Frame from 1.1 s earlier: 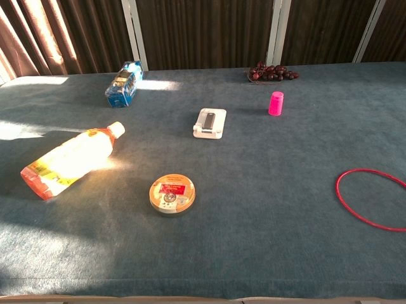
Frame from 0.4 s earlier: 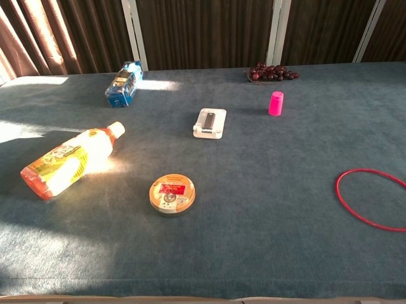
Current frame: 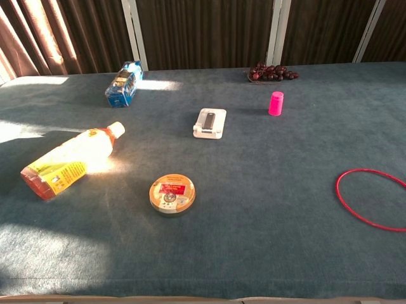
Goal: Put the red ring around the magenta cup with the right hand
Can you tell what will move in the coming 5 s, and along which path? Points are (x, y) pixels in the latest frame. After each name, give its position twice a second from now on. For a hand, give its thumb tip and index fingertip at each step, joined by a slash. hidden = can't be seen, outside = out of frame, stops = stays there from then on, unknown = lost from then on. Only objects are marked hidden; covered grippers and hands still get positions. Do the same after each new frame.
red ring: (382, 199) (382, 199) (382, 199) (382, 199) (382, 199) (384, 201) (398, 196) (405, 185) (392, 149) (349, 93) (311, 83)
right robot hand: outside outside outside outside outside outside outside outside outside (356, 120)/(354, 117) (313, 104)/(312, 101)

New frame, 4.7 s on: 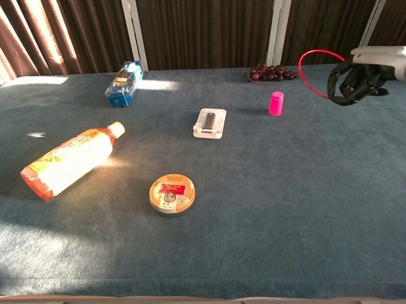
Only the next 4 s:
red ring: (329, 75) (299, 88) (272, 99) (266, 105) (268, 103) (269, 106) (268, 114) stops
right robot hand: (332, 99)/(331, 96) (300, 108)/(299, 104) (272, 116)/(272, 113) (266, 122)/(265, 119) (268, 120)/(269, 117) (272, 121)/(271, 115) (273, 126)/(270, 113) (309, 104)/(299, 77) outside

